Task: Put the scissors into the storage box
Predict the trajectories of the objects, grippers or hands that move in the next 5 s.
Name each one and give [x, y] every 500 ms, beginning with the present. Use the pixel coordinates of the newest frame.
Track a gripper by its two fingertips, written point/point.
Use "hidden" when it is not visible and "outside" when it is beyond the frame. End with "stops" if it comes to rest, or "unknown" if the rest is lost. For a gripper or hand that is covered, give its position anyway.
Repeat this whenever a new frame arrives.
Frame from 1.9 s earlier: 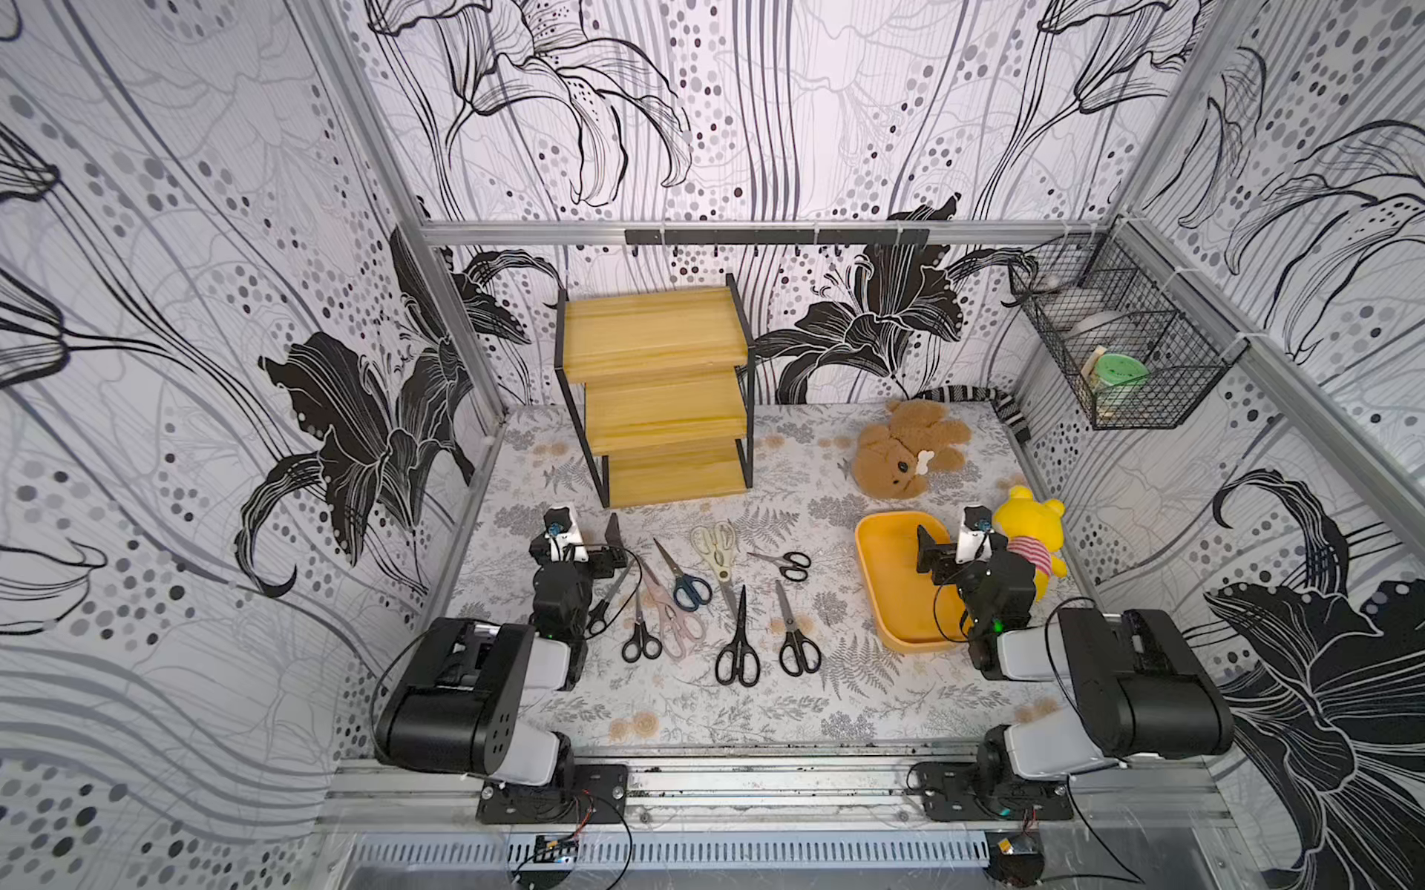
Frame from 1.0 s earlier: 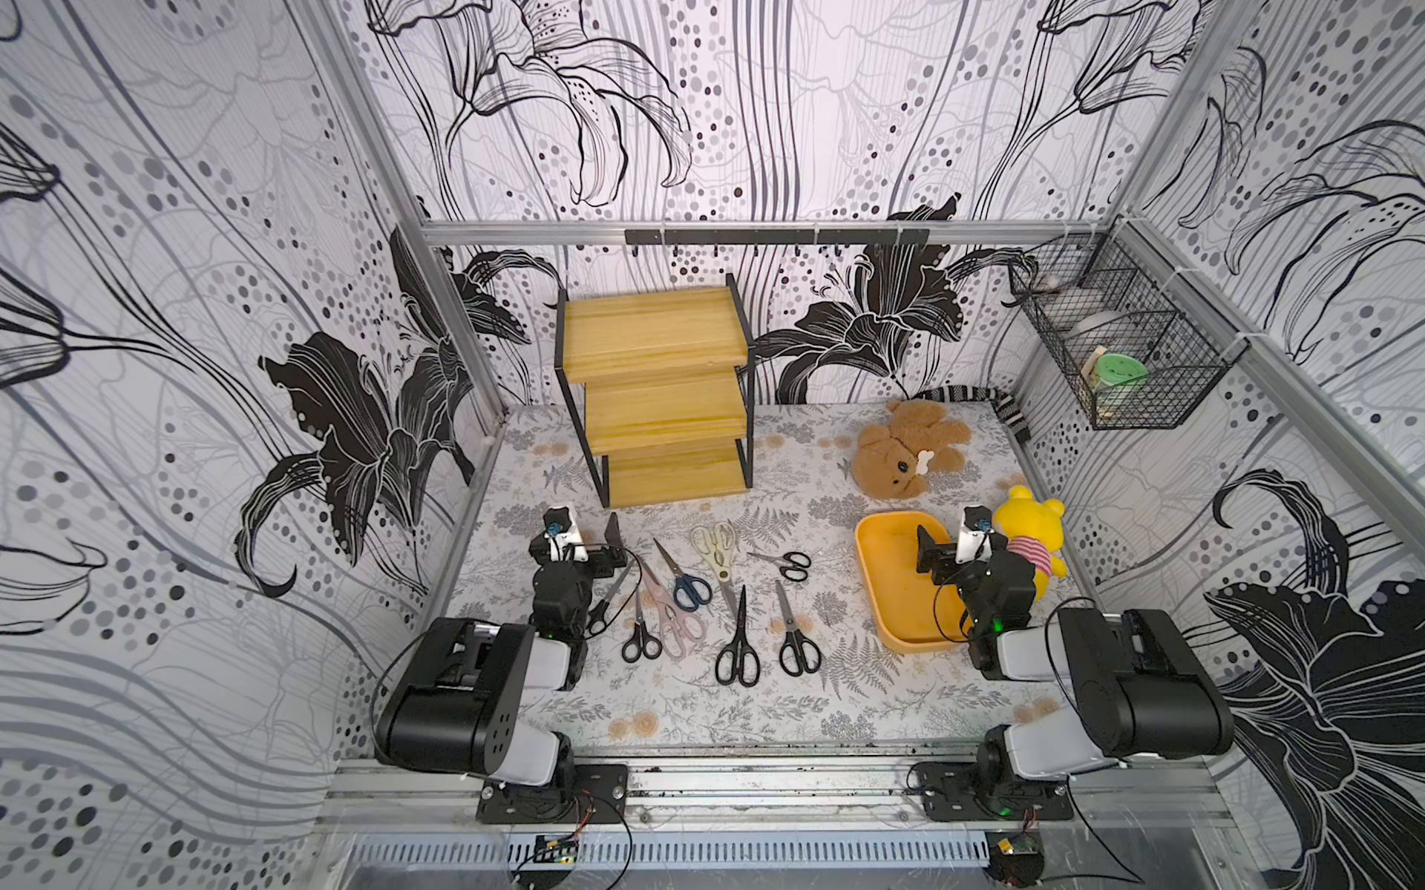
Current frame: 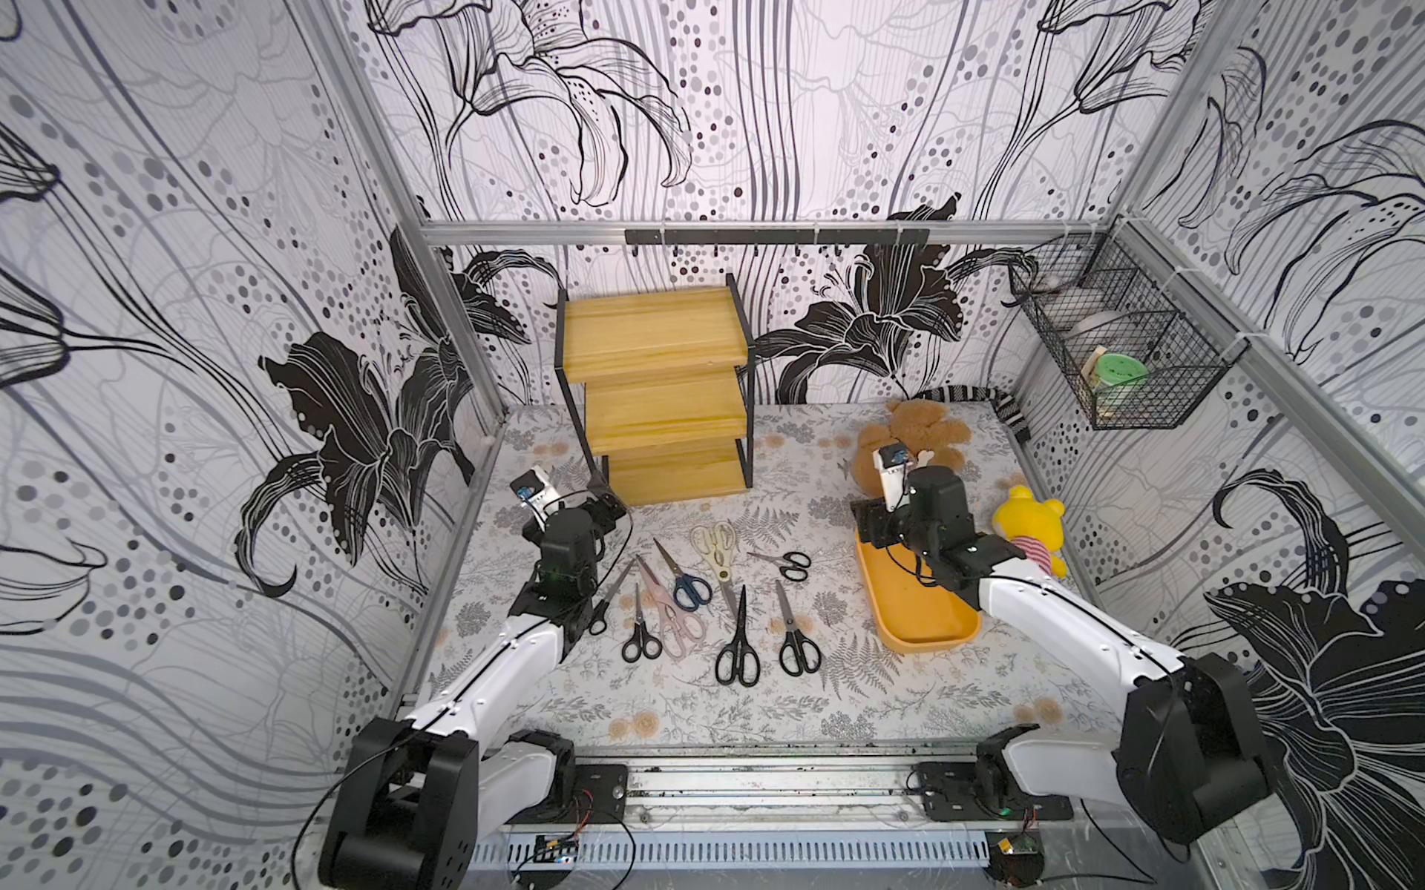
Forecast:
small black-handled scissors: [786, 563] [786, 563] [786, 563] [786, 563] [786, 563] [786, 563] [786, 558] [784, 543] [806, 530] [899, 554] [903, 584]
robot's left gripper: [551, 504]/[598, 475] [600, 552]/[640, 519] [614, 553]/[652, 520] [620, 554]/[658, 521] [620, 557]/[658, 524] [620, 556]/[657, 522] [619, 556]/[657, 522] [620, 556]/[657, 523] [626, 558]/[664, 525] [648, 553]/[687, 523] [652, 553]/[691, 524]
robot's right gripper: [852, 506]/[890, 496] [779, 545]/[800, 534] [795, 548]/[806, 542] [804, 555]/[813, 551] [804, 558]/[812, 554] [804, 558]/[811, 555] [808, 556]/[809, 555] [807, 543]/[809, 543] [831, 533]/[833, 533] [923, 569]/[924, 569] [929, 606]/[931, 607]

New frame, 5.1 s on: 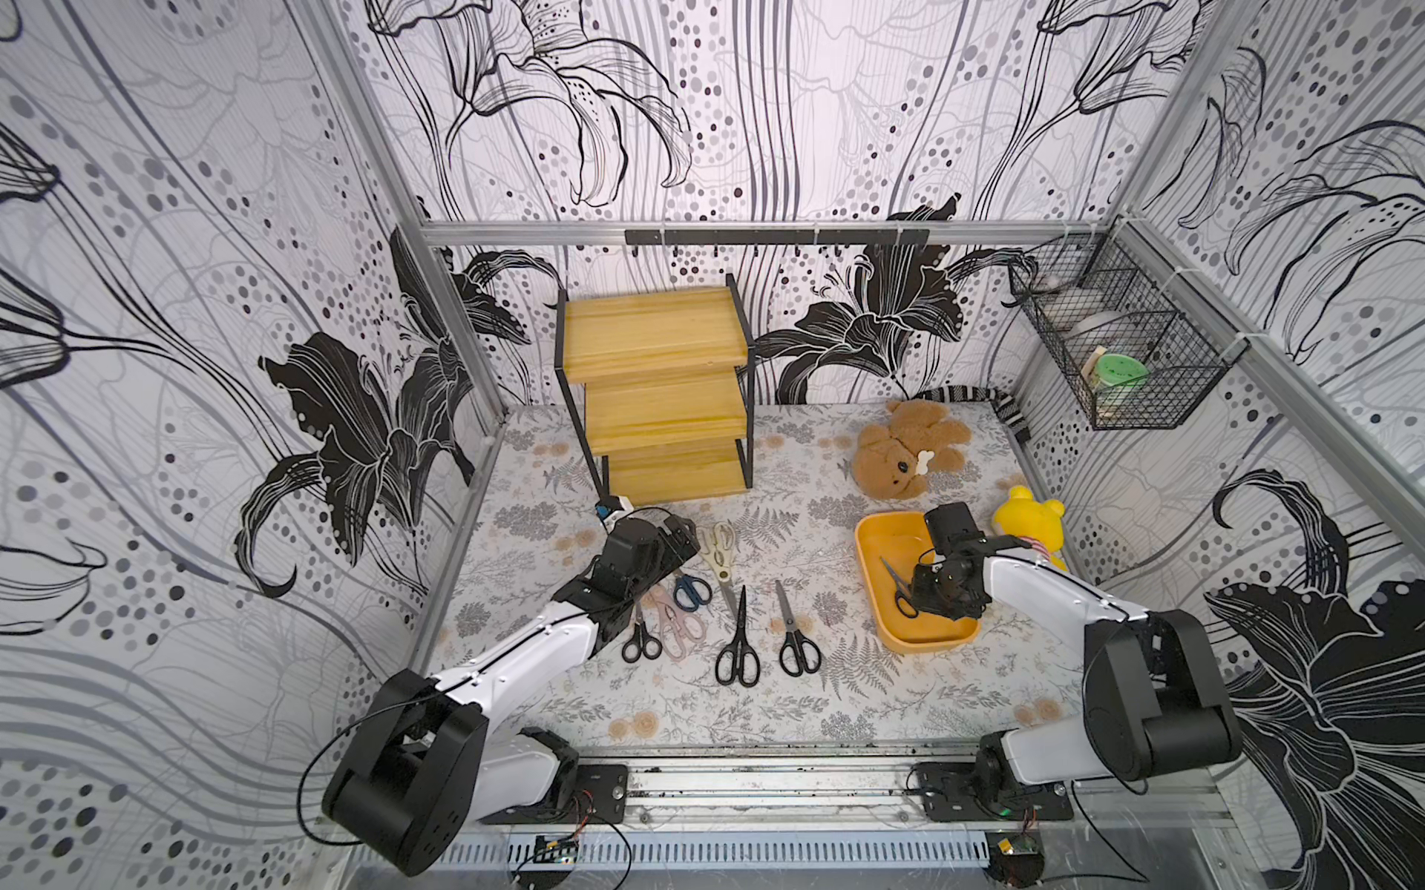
black-handled scissors with silver blades: [795, 636] [795, 636] [795, 636] [795, 636] [795, 636] [795, 636] [797, 631] [795, 626] [783, 575] [868, 550] [898, 572]
robot's left gripper: [652, 553]/[691, 524] [652, 554]/[691, 525] [656, 558]/[696, 530] [652, 585]/[697, 560] [649, 599]/[694, 574] [653, 601]/[697, 574] [653, 603]/[696, 576] [653, 602]/[696, 575] [656, 599]/[698, 571] [662, 596]/[704, 569] [667, 596]/[709, 569]
robot's right gripper: [926, 605]/[928, 606] [913, 596]/[931, 601] [863, 570]/[882, 571] [805, 615]/[824, 611] [808, 640]/[824, 637] [813, 653]/[827, 651] [816, 648]/[821, 647] [815, 645]/[818, 645] [790, 582]/[793, 581] [888, 556]/[891, 556] [922, 579]/[925, 578]

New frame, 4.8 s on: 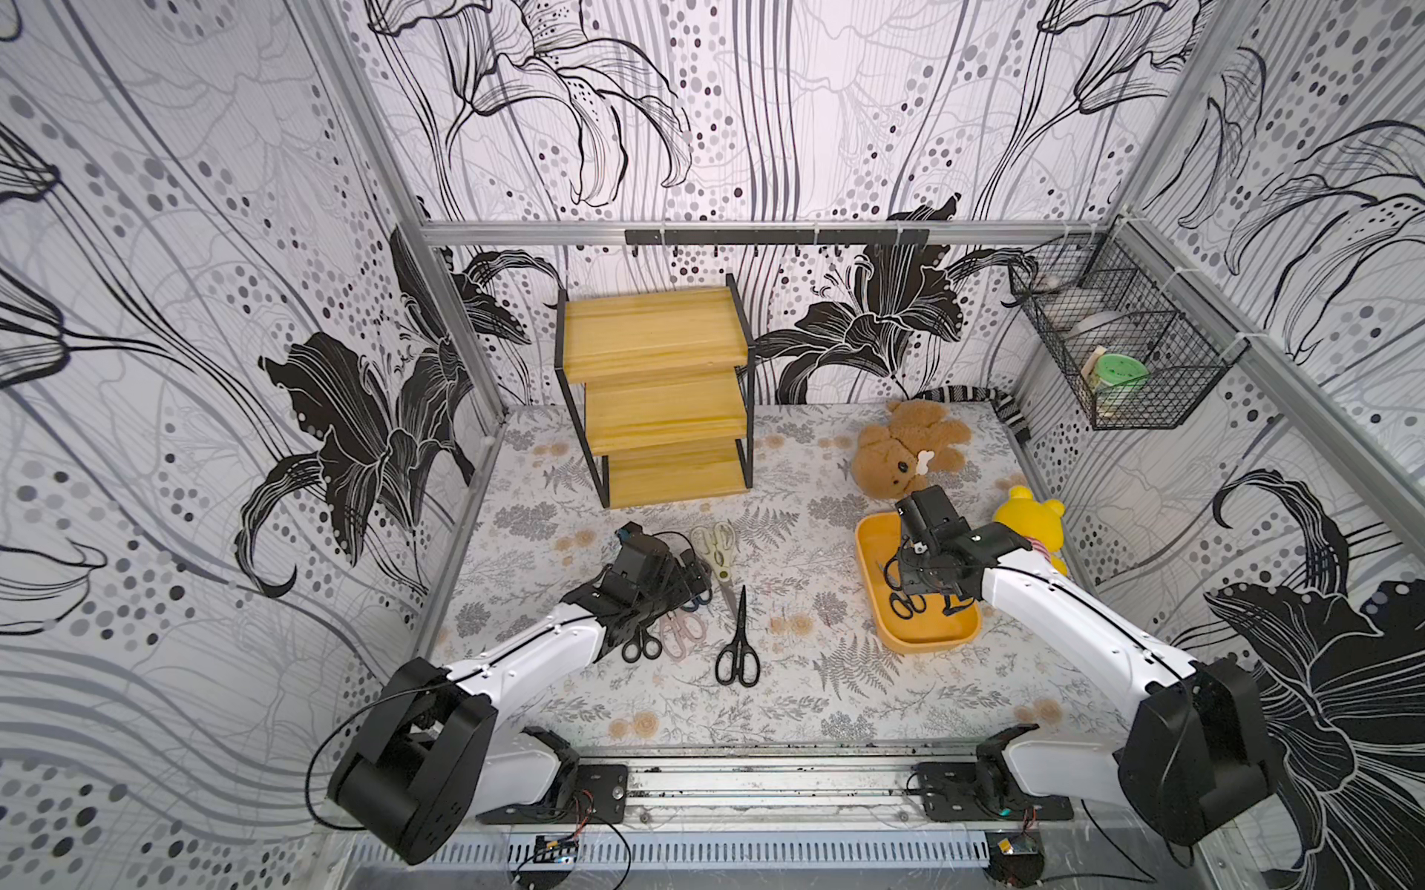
black-handled scissors with silver blades: [902, 563] [893, 583] [877, 590] [871, 590] stops
robot's left gripper: [666, 596]/[708, 569] [668, 596]/[709, 569] [668, 595]/[710, 568] [667, 595]/[709, 568] [666, 599]/[707, 571] [659, 604]/[697, 572] [647, 594]/[682, 560] stops
robot's right gripper: [921, 574]/[925, 573] [911, 597]/[914, 597] [893, 608]/[896, 608] [873, 603]/[883, 604] [844, 571]/[863, 571] [753, 639]/[771, 630] [745, 674]/[761, 664] [746, 672]/[760, 663] [753, 665]/[759, 662] [756, 663]/[759, 662] [763, 653]/[765, 652]

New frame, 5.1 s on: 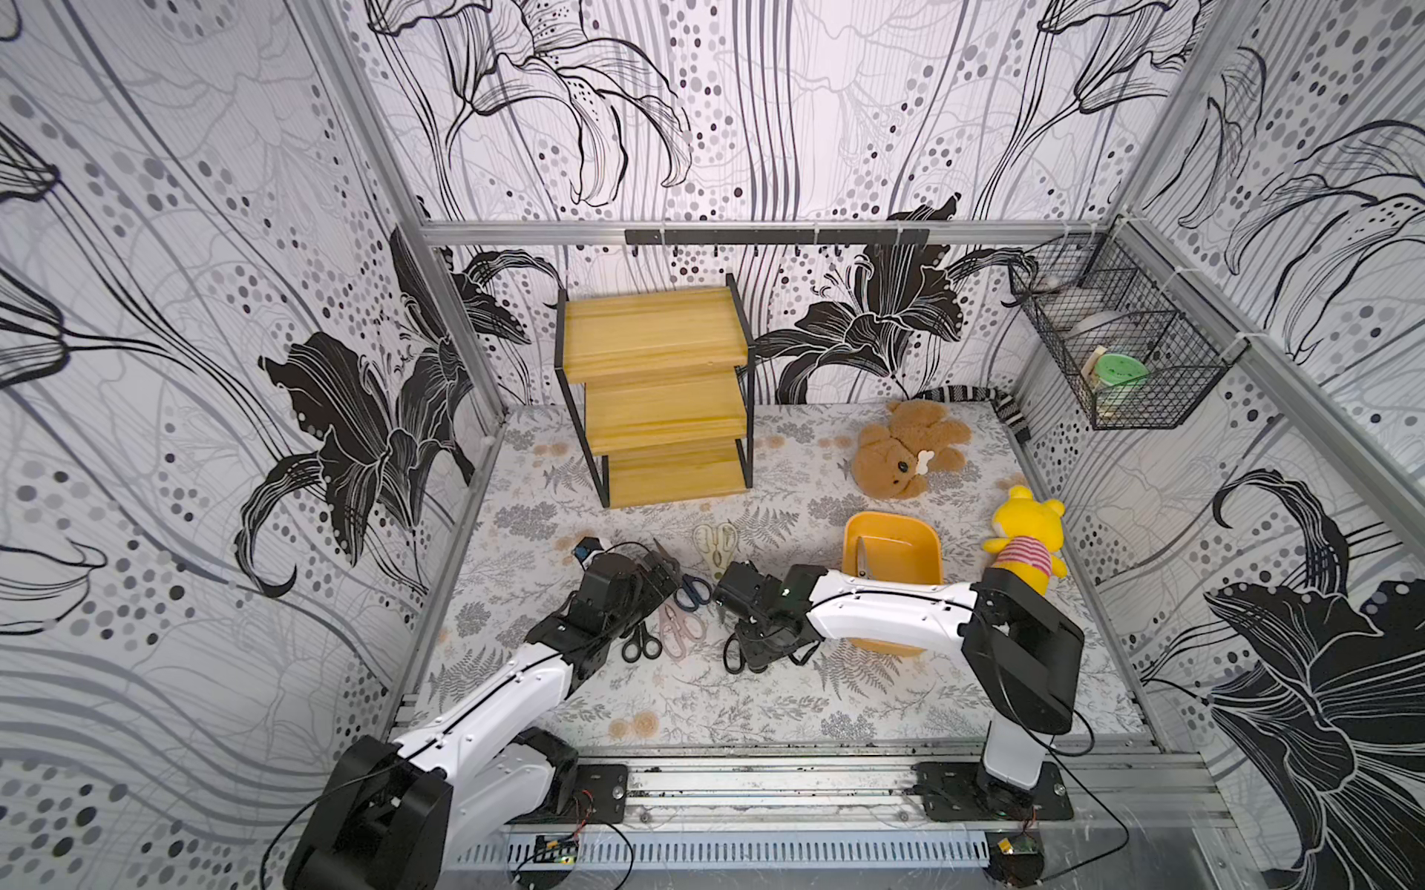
large all-black scissors: [744, 636] [791, 568] [848, 558] [872, 581] stops
robot's left gripper: [640, 598]/[676, 563] [665, 583]/[701, 552] [700, 569]/[742, 545] [703, 572]/[746, 548] [701, 576]/[744, 552] [696, 576]/[738, 553] [681, 580]/[724, 555] [646, 593]/[683, 560] [625, 593]/[660, 557] stops
robot's right gripper: [763, 648]/[765, 647] [793, 577]/[795, 577] [886, 570]/[888, 570] [895, 597]/[898, 596] [888, 607]/[890, 607] [882, 607]/[897, 605] [860, 551]/[878, 551] [761, 535]/[778, 533] [722, 531]/[738, 527] [726, 535]/[740, 533] [730, 543]/[741, 541]

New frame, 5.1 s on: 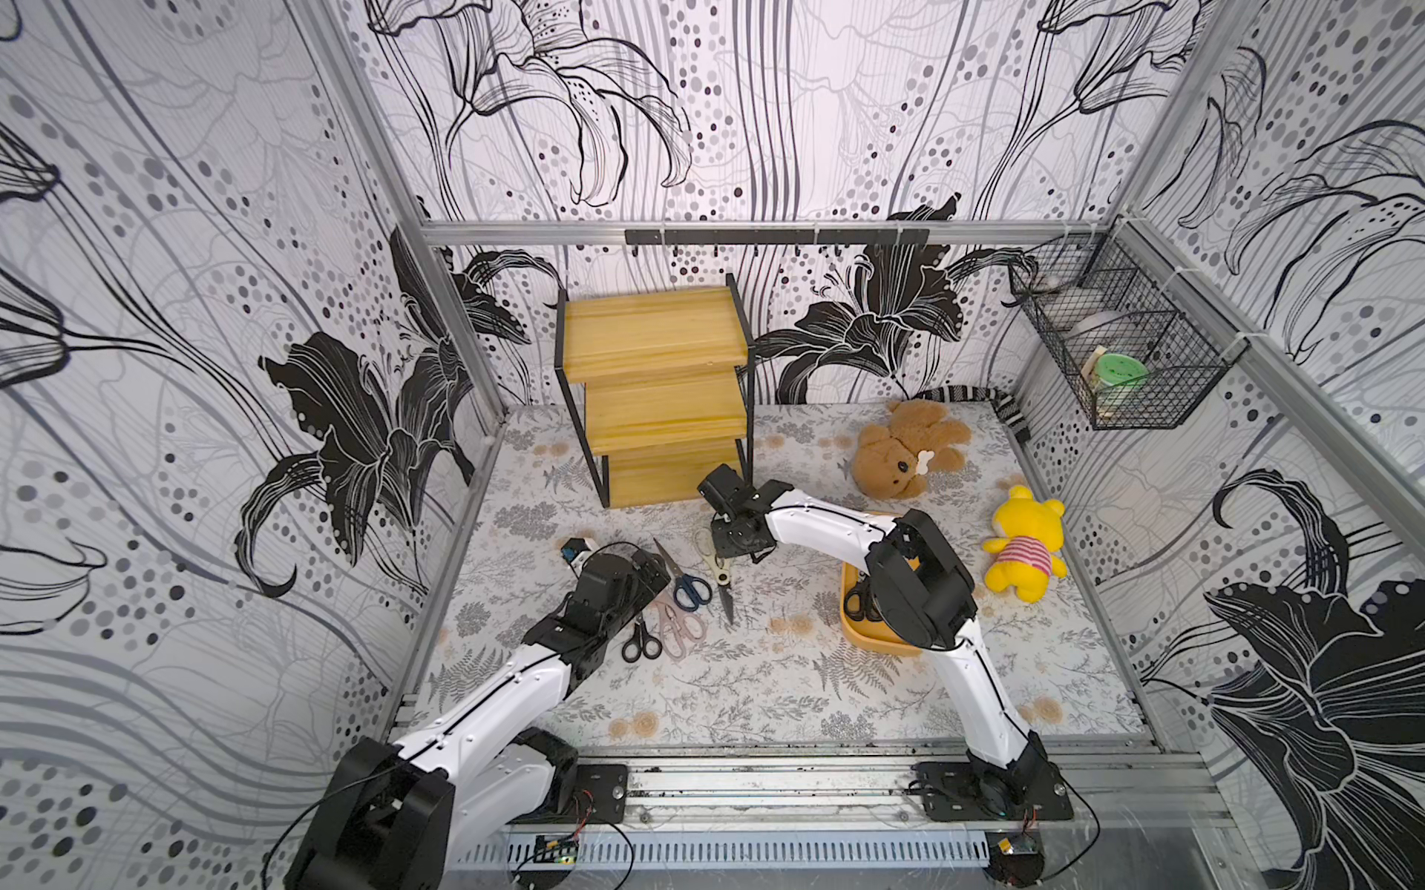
cream-handled kitchen scissors: [721, 570] [730, 574] [747, 566] [795, 557] [866, 576] [890, 590] [886, 590] [886, 590] [886, 590] hidden hidden
robot's left gripper: [624, 595]/[660, 560] [624, 595]/[660, 560] [628, 596]/[664, 561] [642, 585]/[679, 552] [655, 580]/[693, 549] [658, 579]/[697, 548] [655, 577]/[693, 546] [652, 580]/[690, 548] [636, 596]/[677, 564] [603, 602]/[644, 565] [583, 597]/[623, 558]
robot's right gripper: [732, 543]/[740, 541] [737, 543]/[738, 543] [737, 526]/[738, 526] [830, 518]/[832, 518] [914, 536]/[915, 537] [906, 560]/[908, 561] [891, 557]/[906, 560] [873, 538]/[893, 541] [762, 555]/[780, 551] [706, 579]/[722, 573] [704, 585]/[717, 579]

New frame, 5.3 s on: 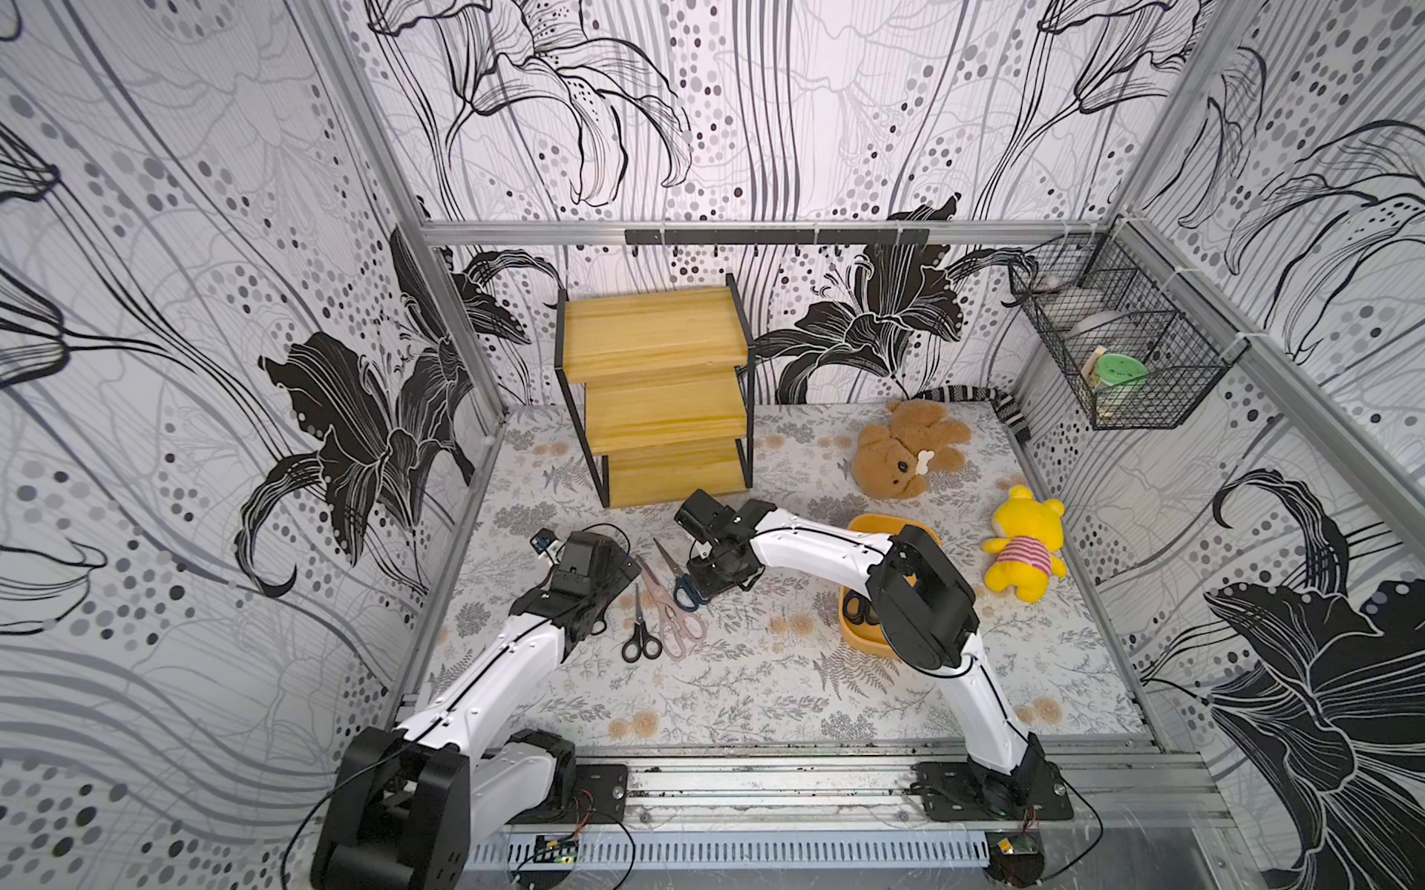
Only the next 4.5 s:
blue-handled scissors: [684, 578] [687, 578] [690, 576] [692, 574] [715, 564] [763, 554] [848, 552] [896, 588] [894, 604] [893, 604]
robot's left gripper: [582, 598]/[622, 558] [581, 598]/[622, 559] [581, 599]/[621, 560] [581, 599]/[622, 560] [586, 596]/[625, 557] [610, 593]/[647, 555] [631, 595]/[667, 559] [643, 593]/[679, 557] stops
robot's right gripper: [704, 587]/[717, 581] [707, 585]/[718, 580] [718, 582]/[723, 579] [720, 581]/[723, 579] [739, 576]/[741, 575] [784, 583]/[786, 582] [875, 563]/[878, 564] [912, 611]/[915, 611] [906, 628]/[909, 629] [893, 612]/[912, 616]

